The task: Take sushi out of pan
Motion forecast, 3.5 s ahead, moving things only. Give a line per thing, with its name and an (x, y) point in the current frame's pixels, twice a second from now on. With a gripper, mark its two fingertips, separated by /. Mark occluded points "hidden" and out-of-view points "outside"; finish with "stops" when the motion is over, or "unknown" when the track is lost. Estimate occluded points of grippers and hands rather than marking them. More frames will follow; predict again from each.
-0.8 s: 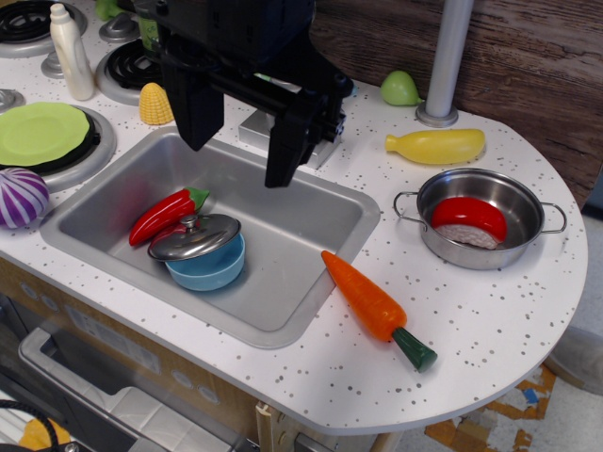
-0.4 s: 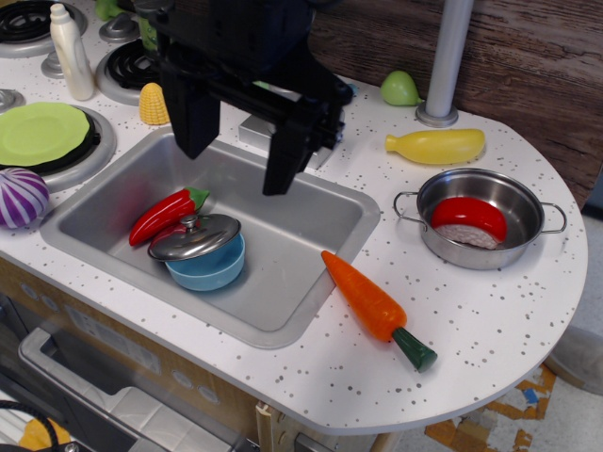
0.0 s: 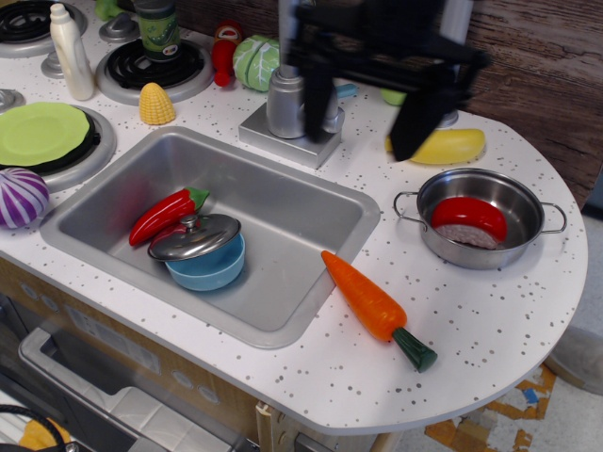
red and white sushi: (468, 223) (468, 223) (468, 223) (467, 225) (467, 220) (472, 193) (475, 172) (489, 255)
black robot gripper: (314, 140)/(400, 159) (431, 164)/(487, 153) (484, 186)/(526, 164) (470, 224)/(505, 203) (463, 241)/(491, 220) (468, 213)/(491, 192) (471, 193)/(496, 172) (489, 283)/(513, 257)

